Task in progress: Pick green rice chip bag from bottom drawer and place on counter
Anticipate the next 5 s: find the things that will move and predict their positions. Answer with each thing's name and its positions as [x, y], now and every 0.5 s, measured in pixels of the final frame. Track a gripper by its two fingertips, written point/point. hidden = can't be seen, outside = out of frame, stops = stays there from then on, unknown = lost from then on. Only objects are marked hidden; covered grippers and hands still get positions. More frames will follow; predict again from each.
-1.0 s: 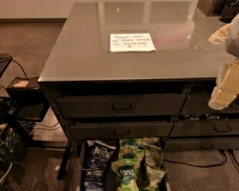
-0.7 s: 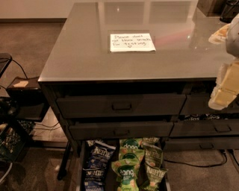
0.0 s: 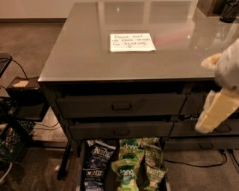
robot gripper: [202, 64]/[200, 130] [184, 90]/[180, 151] [170, 110]/[164, 165] [164, 119]/[159, 171] [163, 122]/[158, 173] [158, 132]/[153, 178] [152, 138]/[146, 178] [150, 144]/[142, 181] [150, 146]/[143, 181] [149, 151]/[143, 182] [145, 153]/[140, 184]

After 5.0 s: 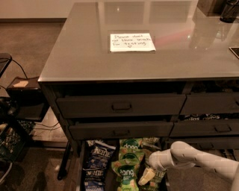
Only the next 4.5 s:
robot gripper: [145, 153]/[140, 184] [138, 154]/[138, 184] [133, 154]/[136, 184] [129, 156]/[134, 184] [127, 156]/[133, 184] [130, 156]/[132, 183] [132, 161]/[131, 181] [134, 167]/[133, 177] [136, 170]/[135, 175] [138, 170]/[137, 174]

